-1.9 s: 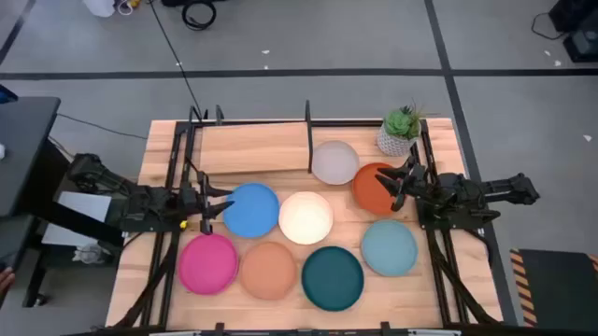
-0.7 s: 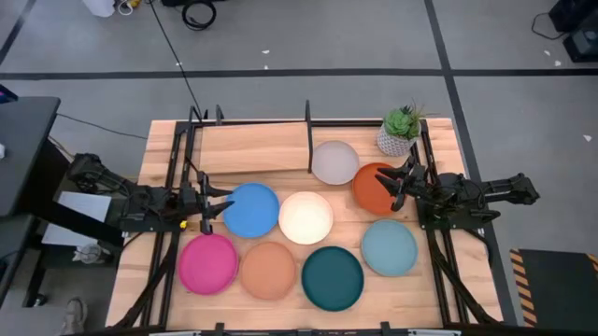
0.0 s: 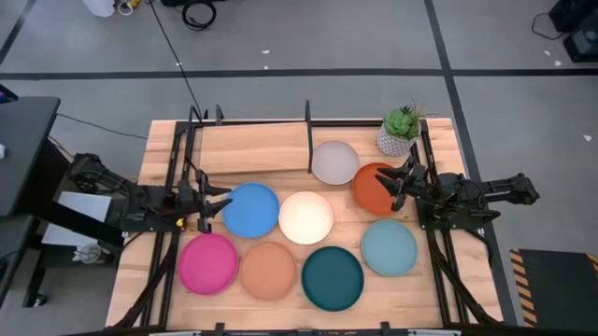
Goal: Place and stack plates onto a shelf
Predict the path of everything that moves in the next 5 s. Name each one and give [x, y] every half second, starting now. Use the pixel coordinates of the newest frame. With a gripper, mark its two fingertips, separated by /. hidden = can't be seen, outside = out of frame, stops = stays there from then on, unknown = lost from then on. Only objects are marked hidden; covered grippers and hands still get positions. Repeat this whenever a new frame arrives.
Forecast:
red-orange plate: [378, 189] [378, 189] [378, 189] [378, 189] [378, 188] [378, 188] [374, 185] [337, 193] [301, 183] [278, 162] [278, 146]
robot's left gripper: [232, 190]/[233, 199] [229, 190]/[229, 199] [224, 197]/[223, 206] [240, 196]/[241, 205] [241, 189]/[243, 198] [243, 193]/[244, 202] [244, 196]/[245, 205] stops
robot's right gripper: [375, 175]/[377, 169] [377, 172]/[378, 167] [381, 169]/[382, 163] [361, 187]/[363, 182] [361, 205]/[364, 196] [364, 210]/[367, 203] [367, 206]/[367, 206] [343, 216]/[343, 215] [309, 217]/[309, 216] [290, 183]/[290, 183] [292, 168]/[292, 167]

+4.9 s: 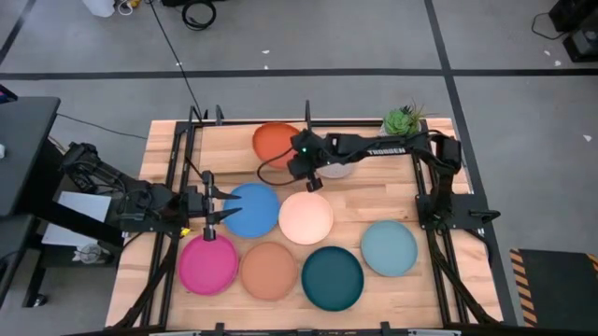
robot's left gripper: [242, 198]/[242, 208] [241, 198]/[242, 207] [241, 198]/[242, 207] [241, 198]/[242, 207] [241, 198]/[242, 207] [241, 198]/[242, 207] [247, 198]/[248, 207] [266, 203]/[267, 212] [268, 215]/[271, 222] [271, 220]/[275, 228] [266, 221]/[272, 231]
robot's right gripper: [292, 168]/[292, 168] [293, 168]/[293, 166] [294, 172]/[292, 166] [288, 180]/[287, 174] [293, 171]/[292, 166] [295, 171]/[294, 166] [317, 191]/[317, 185] [331, 198]/[332, 192] [331, 190]/[333, 184] [334, 194]/[336, 188] [334, 196]/[336, 191]

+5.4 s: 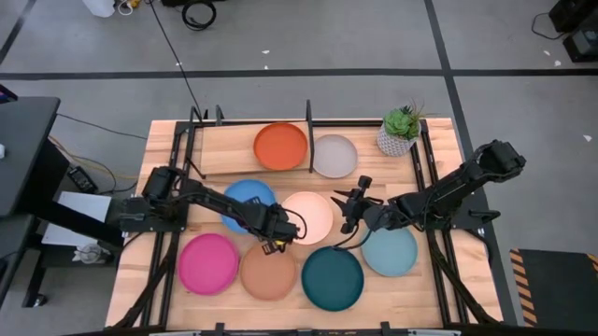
bright blue plate: [248, 206] [260, 182] [273, 157] [279, 147] stops
cream plate: [306, 217] [306, 217] [306, 217] [306, 217] [306, 217] [306, 217] [300, 211] [285, 196] [271, 181] [256, 167] [239, 156]
robot's left gripper: [263, 223]/[264, 227] [265, 224]/[265, 225] [272, 188]/[272, 188] [276, 165]/[276, 166] [276, 166]/[276, 175] [280, 224]/[278, 233] [290, 229]/[286, 237] [282, 228]/[279, 234] [268, 227]/[268, 228] [243, 183]/[244, 183] [229, 163]/[229, 164]

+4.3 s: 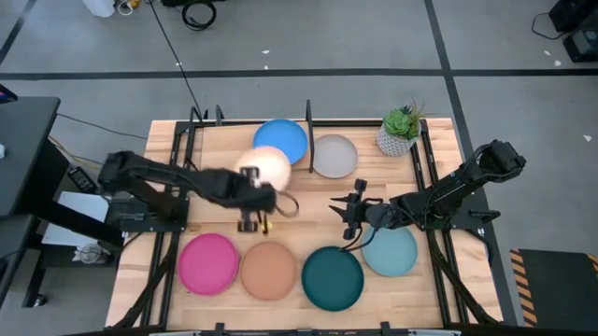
cream plate: [263, 172] [246, 161] [229, 149] stops
peach plate: [268, 271] [268, 271] [268, 271] [268, 271] [268, 271] [267, 268] [264, 262] [260, 256] [252, 224] [242, 186] [232, 149]
robot's left gripper: [259, 199]/[259, 199] [230, 167]/[230, 167] [233, 168]/[233, 168] [238, 170]/[238, 172] [244, 189]/[246, 197] [253, 240]/[255, 247] [256, 240]/[258, 248] [254, 232]/[254, 232] [252, 188]/[252, 188] [226, 142]/[226, 142] [214, 125]/[214, 125]

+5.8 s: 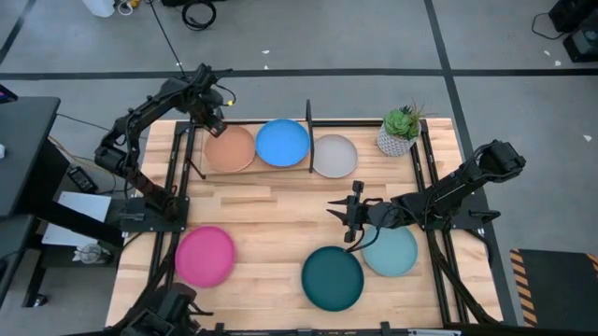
magenta plate: [205, 256] [205, 256] [205, 256] [205, 256] [205, 255] [206, 255] [226, 222] [251, 182] [276, 142] [282, 136] [282, 140]
robot's left gripper: [208, 122]/[214, 127] [236, 159]/[238, 165] [245, 204]/[247, 212] [234, 233]/[241, 239] [230, 257]/[238, 261] [231, 263]/[237, 267] [246, 255]/[246, 255] [257, 199]/[257, 199] [273, 161]/[273, 162] [277, 163]/[277, 163] [279, 164]/[278, 173]
robot's right gripper: [327, 209]/[328, 203] [328, 208]/[329, 203] [328, 208]/[329, 203] [325, 203]/[327, 197] [320, 206]/[320, 200] [321, 211]/[321, 205] [321, 211]/[321, 205] [323, 218]/[323, 212] [329, 231]/[328, 225] [333, 234]/[333, 228] [334, 234]/[334, 228]

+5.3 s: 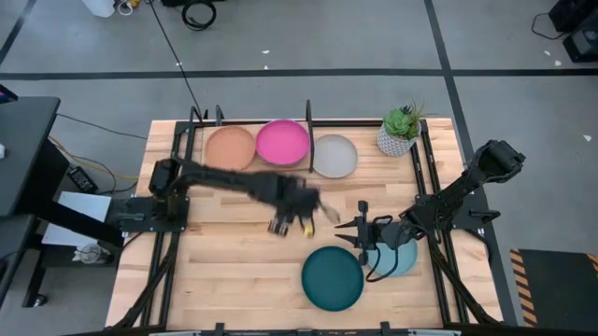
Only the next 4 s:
dark teal plate: [333, 278] [333, 278] [333, 278] [328, 273] [300, 236] [276, 177] [279, 144] stops
robot's left gripper: [295, 205]/[292, 214] [300, 261]/[293, 267] [306, 279]/[298, 281] [302, 281]/[302, 281] [281, 261]/[281, 261] [264, 193]/[264, 193] [275, 160]/[275, 160] [281, 164]/[280, 173] [299, 208]/[295, 216]

